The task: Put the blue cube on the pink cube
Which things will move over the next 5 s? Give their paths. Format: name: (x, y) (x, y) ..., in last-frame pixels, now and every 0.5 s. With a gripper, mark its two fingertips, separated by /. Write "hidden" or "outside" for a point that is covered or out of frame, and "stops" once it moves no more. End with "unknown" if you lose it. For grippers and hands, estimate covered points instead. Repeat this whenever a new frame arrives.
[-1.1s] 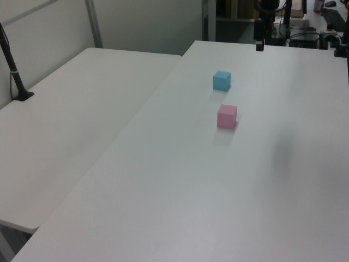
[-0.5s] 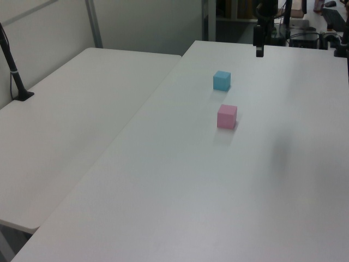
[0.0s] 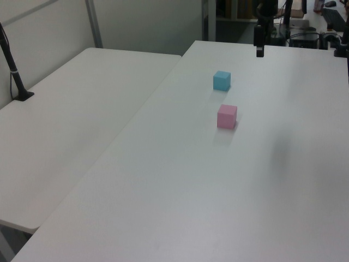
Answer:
blue cube: (222, 81) (222, 81) (222, 81) (220, 81) (216, 81) (216, 81) (215, 75) (218, 68) (226, 81) (227, 99) (226, 100)
robot gripper: (260, 56)/(257, 44) (243, 55)/(242, 45) (234, 61)/(232, 53) (225, 75)/(224, 68) (219, 76)/(218, 69) (216, 80)/(216, 73) (213, 80)/(213, 74) (217, 72)/(218, 64) (227, 84)/(228, 75) (228, 103)/(229, 94) (227, 104)/(228, 96)

